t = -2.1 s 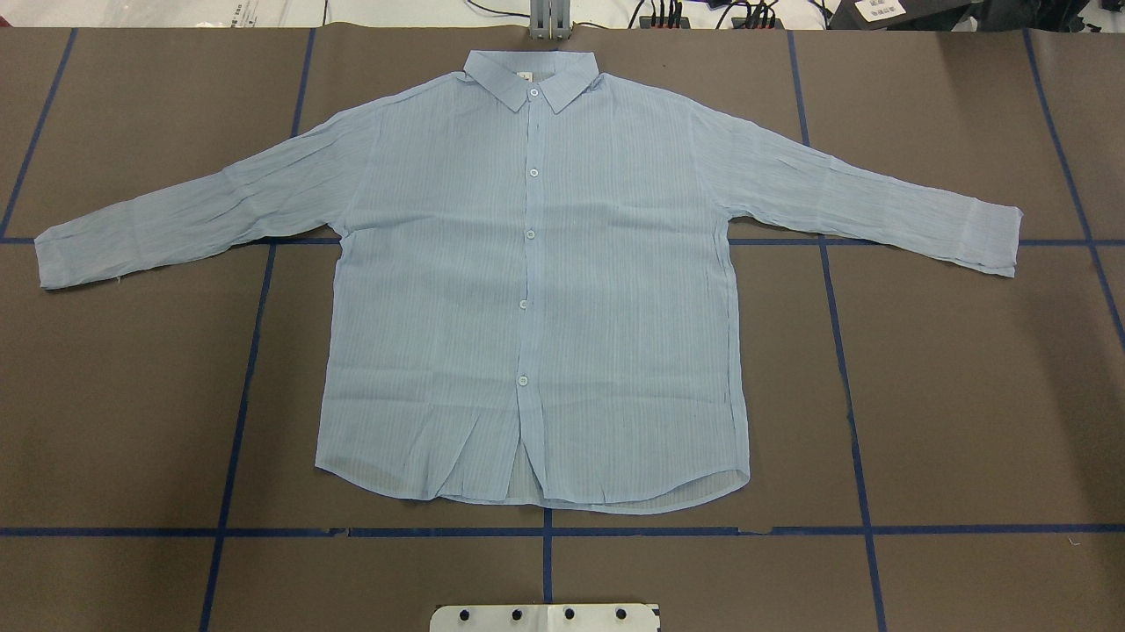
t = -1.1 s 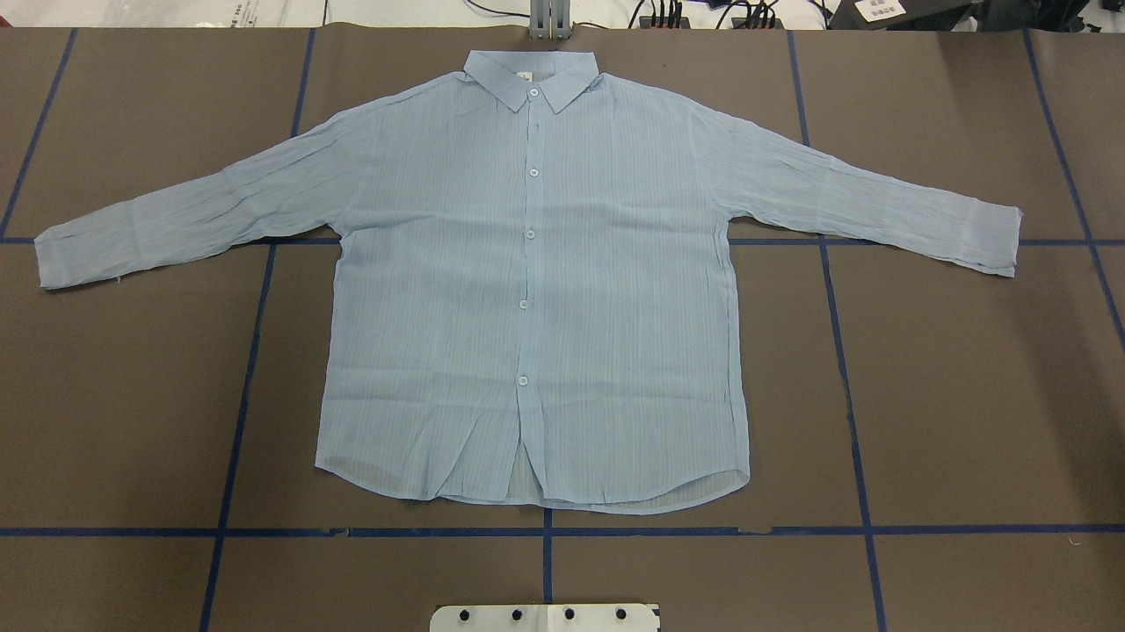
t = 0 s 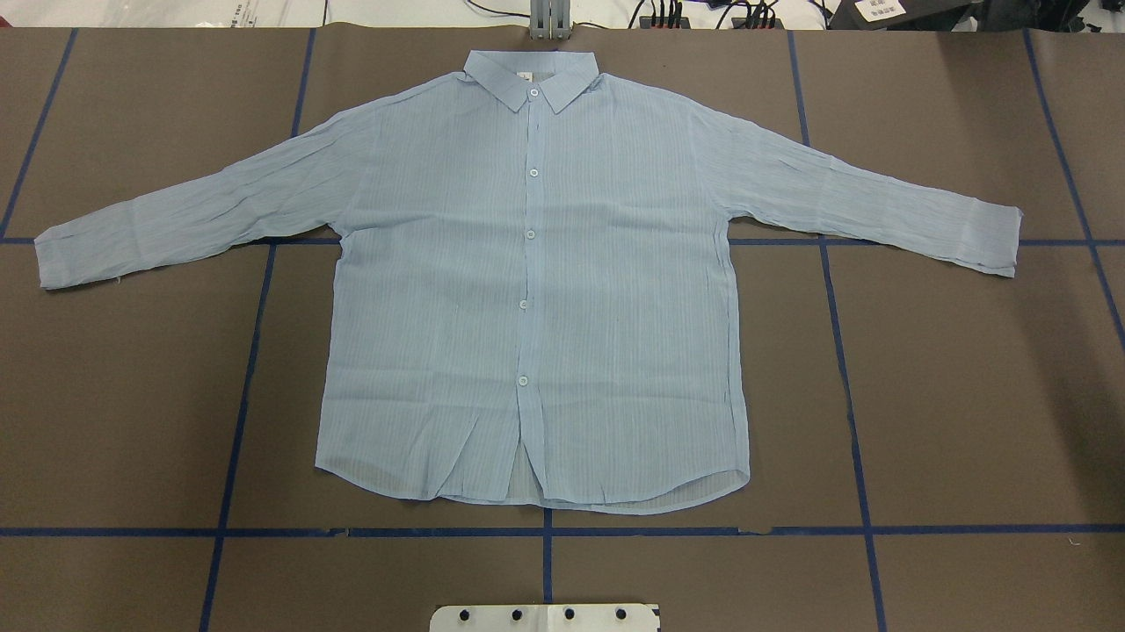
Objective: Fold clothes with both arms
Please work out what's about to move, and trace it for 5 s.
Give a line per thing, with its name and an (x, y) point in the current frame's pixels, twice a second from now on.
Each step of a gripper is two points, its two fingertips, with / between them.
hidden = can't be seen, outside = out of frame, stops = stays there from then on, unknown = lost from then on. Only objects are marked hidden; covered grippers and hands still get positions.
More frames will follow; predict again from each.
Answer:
light blue button-up shirt: (529, 276) (529, 276) (529, 276) (529, 276) (529, 276) (529, 276) (530, 276) (528, 276) (519, 276) (505, 279) (497, 281)
robot's right gripper: outside (1091, 222)/outside (1019, 230)/(1067, 234) (995, 223)/(1035, 226) (990, 227)/(1028, 229) (997, 234)/(1029, 236) (1006, 233)/(1008, 233) (979, 198)/(979, 198) (850, 132)/(850, 132) (645, 138)/(646, 138) (509, 168)/(510, 168)

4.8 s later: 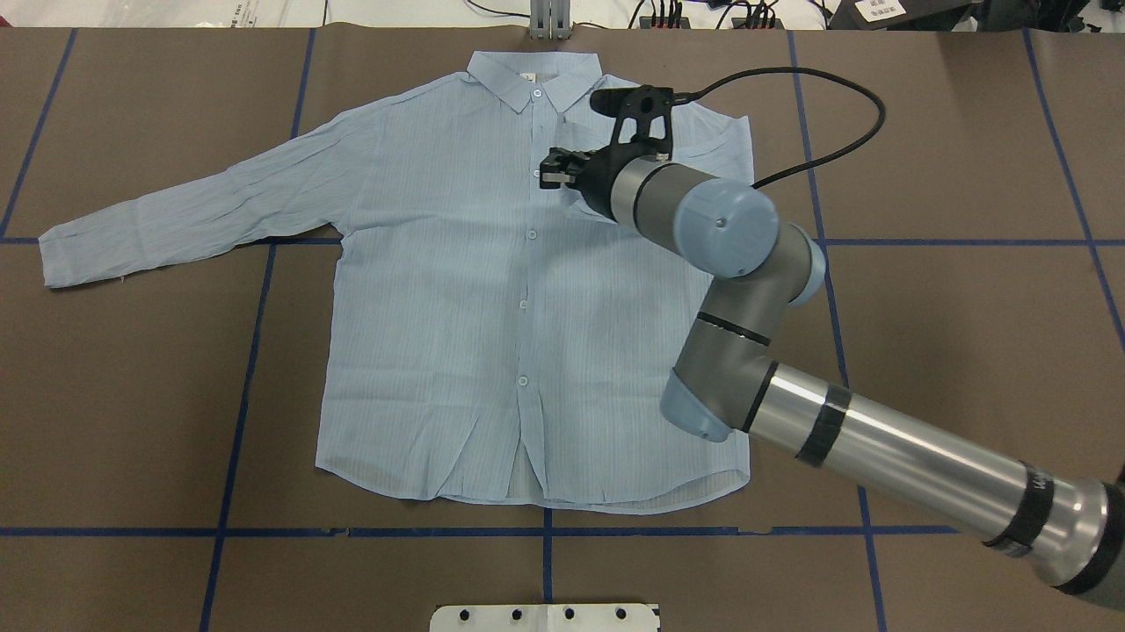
robot's left gripper: outside outside outside outside outside outside outside outside/(7, 238) (20, 259)/(55, 260) (40, 276)/(74, 278) (35, 279)/(70, 281)
robot's right gripper: (554, 157)/(554, 157) (474, 186)/(475, 186) (451, 205)/(460, 204) (420, 197)/(487, 193) (585, 154)/(651, 154) (801, 123)/(871, 106) (1011, 115)/(1076, 94) (1060, 125)/(1123, 105) (1064, 131)/outside stops

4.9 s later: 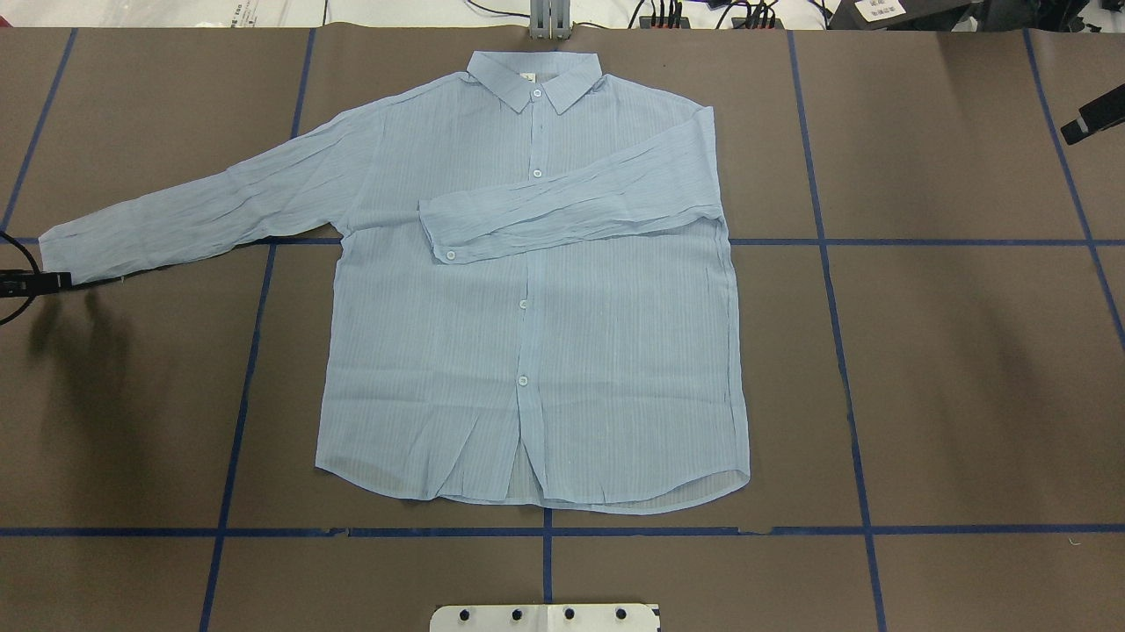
light blue button-up shirt: (496, 283) (496, 283) (496, 283) (496, 283) (496, 283) (500, 283) (512, 284) (520, 286) (527, 289) stops
robot's left gripper: (35, 279)/(71, 280) (32, 280)/(67, 281) (36, 281)/(68, 283) (41, 283)/(71, 285) (58, 283)/(60, 283) (83, 260)/(84, 260) (182, 182)/(182, 182) (418, 148)/(419, 148) (563, 161)/(564, 161) (615, 224)/(616, 223) (628, 257)/(655, 255)

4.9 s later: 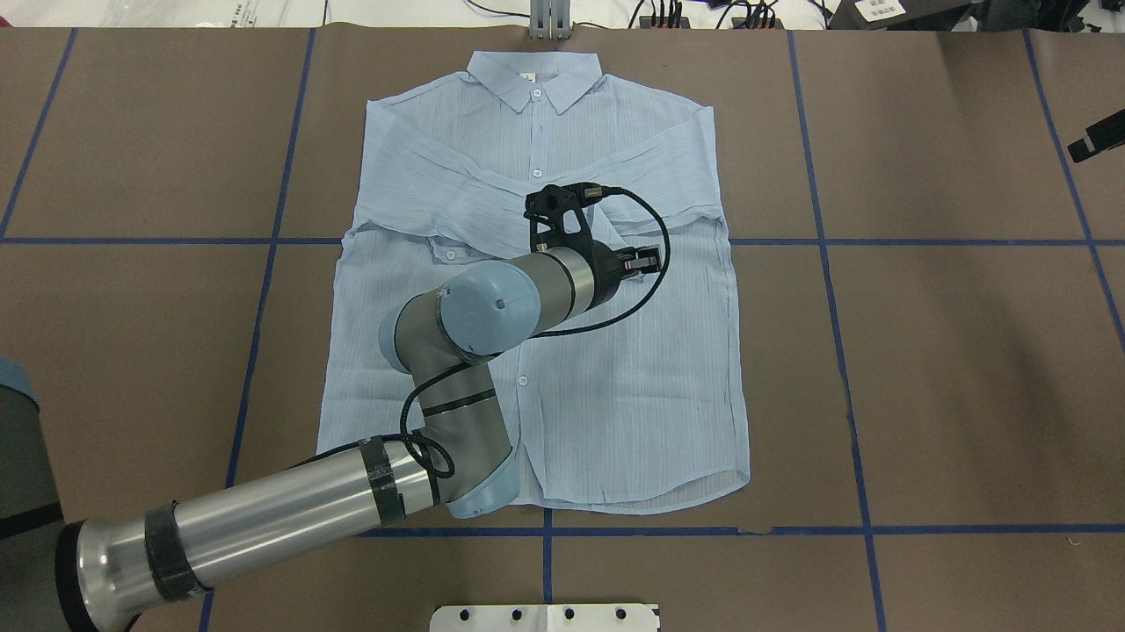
robot's left gripper: (630, 255)/(654, 252) (572, 265)/(634, 273) (482, 218)/(542, 236) (384, 173)/(438, 205) (355, 161)/(407, 195) (352, 159)/(404, 193) (351, 159)/(404, 192) (352, 159)/(404, 193) (352, 161)/(404, 194) (352, 163)/(404, 196) (338, 171)/(392, 201)
robot's right gripper: (1075, 154)/outside (1050, 151)/(1113, 135) (887, 164)/(951, 155) (707, 168)/(769, 160) (612, 173)/(675, 162) (574, 192)/(634, 178) (577, 218)/(635, 202) (591, 230)/(647, 213) (626, 219)/(679, 192) (686, 156)/(739, 119) (710, 178)/(772, 149)

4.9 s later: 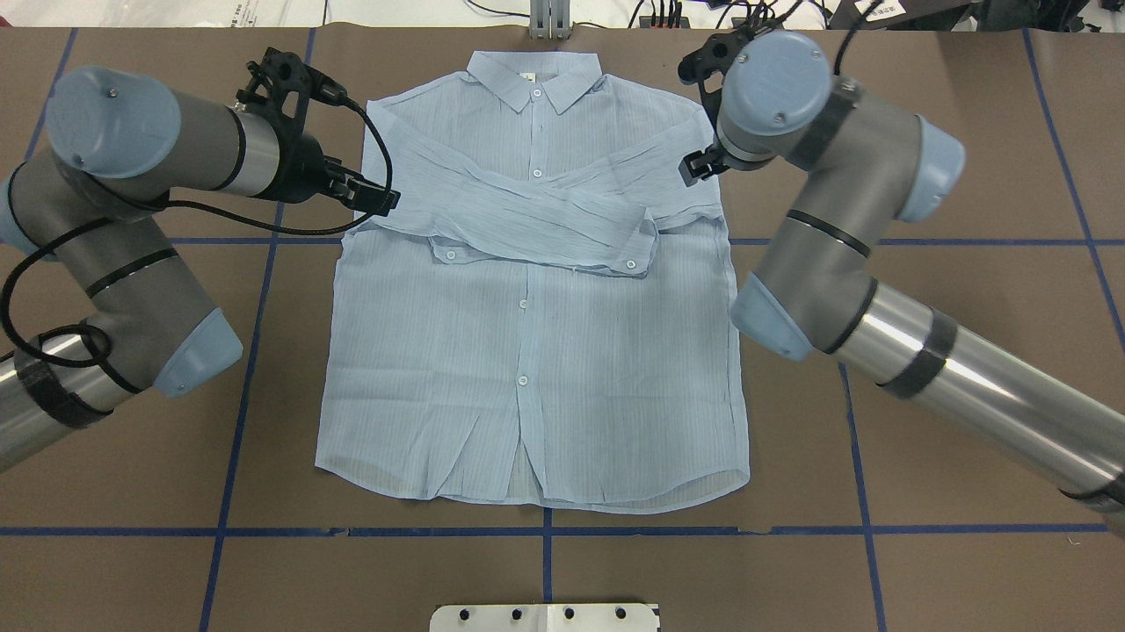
robot's left gripper: (342, 169)/(396, 199) (287, 227)/(345, 248) (295, 354)/(356, 361) (308, 445)/(367, 444) (319, 459)/(352, 458) (316, 459)/(349, 458) (316, 460)/(346, 459) (321, 461)/(343, 460) (334, 459)/(334, 459) (351, 455)/(351, 455) (363, 440)/(363, 440)
robot's right gripper: (705, 173)/(766, 143) (744, 244)/(816, 235) (731, 328)/(803, 333) (731, 362)/(801, 369) (733, 365)/(803, 371) (734, 365)/(803, 372) (734, 366)/(804, 372) (734, 366)/(804, 372) (736, 367)/(806, 374) (763, 385)/(830, 390) (771, 417)/(827, 424)

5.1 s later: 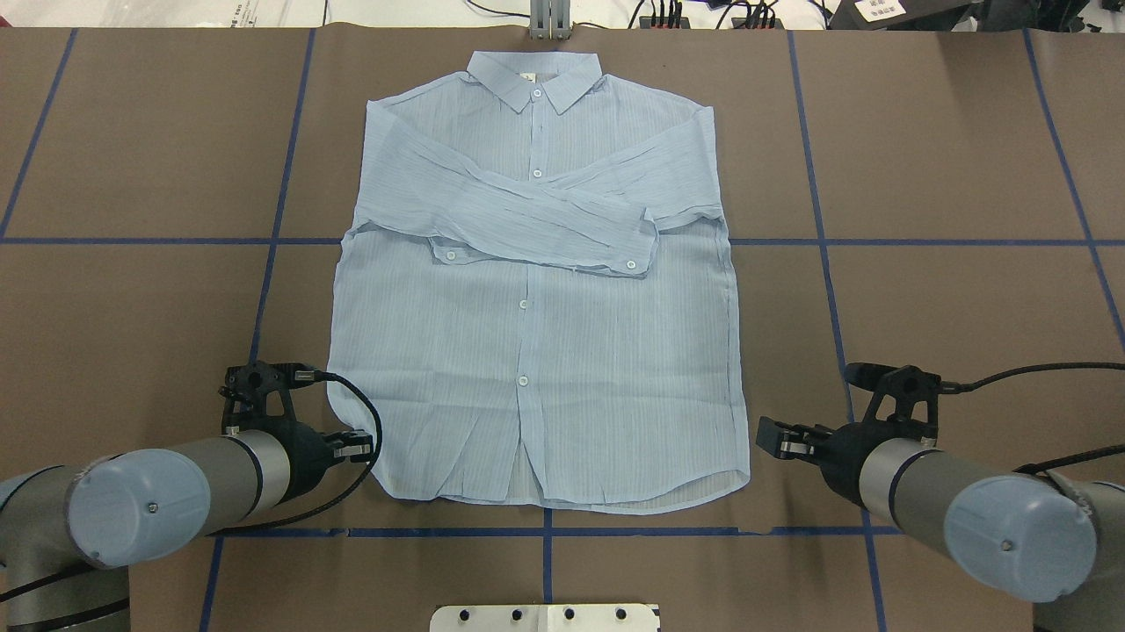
light blue button-up shirt: (538, 291) (538, 291) (538, 291) (539, 294) (543, 306) (548, 318) (552, 335) (555, 422) (557, 350) (552, 318) (552, 312)
robot's left gripper: (362, 437)/(362, 437) (362, 426)/(363, 426) (362, 425)/(363, 425) (360, 423)/(361, 423) (355, 424)/(355, 424) (356, 425)/(356, 425) (322, 470)/(322, 470) (277, 510)/(278, 510) (332, 332)/(333, 332) (360, 221)/(360, 221) (399, 197)/(399, 197)
robot's right gripper: (764, 422)/(818, 429) (736, 447)/(778, 453) (735, 461)/(769, 465) (730, 467)/(756, 470) (737, 469)/(750, 470) (743, 456)/(744, 456) (798, 493)/(799, 493) (843, 504)/(843, 504) (798, 396)/(798, 396) (740, 277)/(740, 277) (720, 235)/(721, 235)

